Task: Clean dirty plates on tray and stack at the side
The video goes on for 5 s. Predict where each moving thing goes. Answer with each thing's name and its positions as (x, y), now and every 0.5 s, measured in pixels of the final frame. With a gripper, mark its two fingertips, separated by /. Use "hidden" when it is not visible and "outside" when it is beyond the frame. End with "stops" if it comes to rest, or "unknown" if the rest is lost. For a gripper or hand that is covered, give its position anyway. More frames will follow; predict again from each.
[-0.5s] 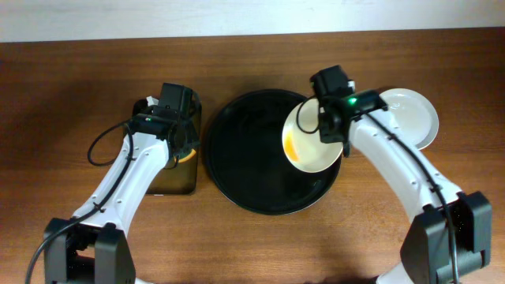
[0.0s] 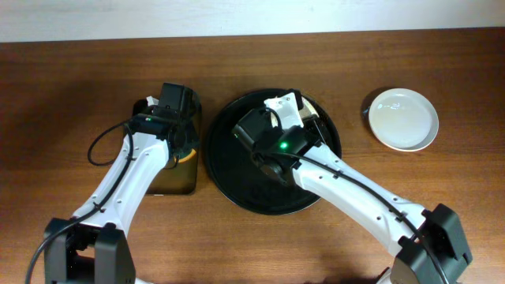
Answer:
white plate with orange stain: (297, 121) (345, 118) (392, 116) (403, 118) stops
green and yellow sponge: (183, 147) (178, 146) (172, 145) (176, 144) (176, 154) (164, 159) (163, 161) (163, 157) (163, 156) stops
robot's left gripper: (178, 143)/(178, 143) (177, 143)/(177, 143) (167, 141)/(167, 141) (174, 143)/(174, 143) (177, 154)/(177, 154) (162, 155)/(162, 155) (159, 146)/(159, 146) (156, 145)/(156, 145) (153, 155)/(173, 153) (140, 180)/(179, 172) (143, 192)/(185, 191)
robot's right gripper: (319, 121)/(319, 121) (337, 124)/(337, 124) (438, 120)/(438, 120) (385, 125)/(410, 137) (378, 129)/(404, 140) (378, 130)/(404, 141) (378, 131)/(404, 142) (378, 131)/(404, 143) (377, 132)/(406, 144) (347, 143)/(387, 143) (360, 176)/(403, 174)

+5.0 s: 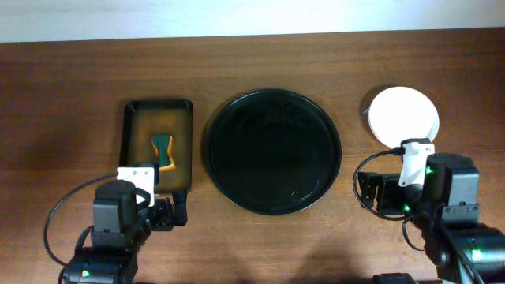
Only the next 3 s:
robot's left gripper: (143, 192)/(185, 191) (143, 192)/(185, 192) (143, 192)/(185, 192) (141, 195)/(183, 195) (139, 180)/(181, 183) stops
robot's right gripper: (360, 176)/(403, 174) (360, 181)/(404, 174) (350, 175)/(390, 170) stops

